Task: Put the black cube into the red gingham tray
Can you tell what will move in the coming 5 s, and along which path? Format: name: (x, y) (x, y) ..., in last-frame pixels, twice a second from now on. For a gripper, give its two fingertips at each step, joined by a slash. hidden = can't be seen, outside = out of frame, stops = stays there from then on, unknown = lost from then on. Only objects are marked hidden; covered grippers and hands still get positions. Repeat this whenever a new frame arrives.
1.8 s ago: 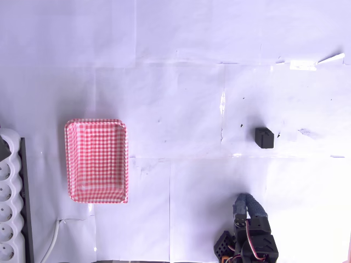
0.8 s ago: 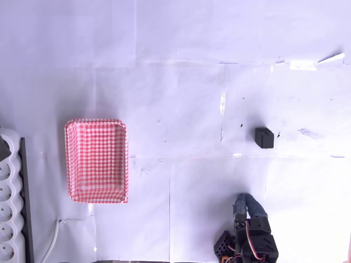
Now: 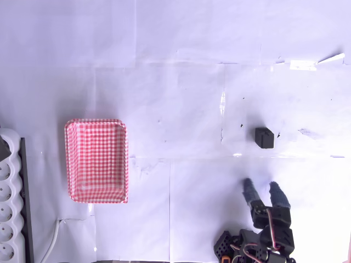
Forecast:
black cube: (264, 138) (264, 138) (264, 138) (264, 138) (264, 138) (264, 138) (264, 138) (264, 137) (264, 137) (244, 144) (193, 161)
robot gripper: (247, 179)/(273, 182) (226, 168)/(271, 167) (228, 162)/(272, 162) (231, 151)/(275, 151) (235, 141)/(279, 141) (235, 134)/(279, 134) (234, 130)/(277, 129) (233, 126)/(274, 125) (242, 123)/(273, 125) (233, 130)/(252, 132) (182, 152)/(202, 148)

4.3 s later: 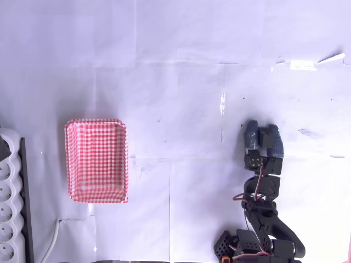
black cube: (265, 138) (213, 155) (162, 172) (110, 177) (90, 167) (87, 164) stops
robot gripper: (253, 121)/(273, 125) (202, 143)/(222, 142) (152, 165)/(171, 158) (101, 175)/(120, 163) (82, 167)/(98, 152) (73, 174)/(96, 152) (159, 152)/(168, 147) (200, 165)/(206, 164) (229, 186)/(235, 186) (240, 195)/(246, 195) (240, 195)/(246, 195)

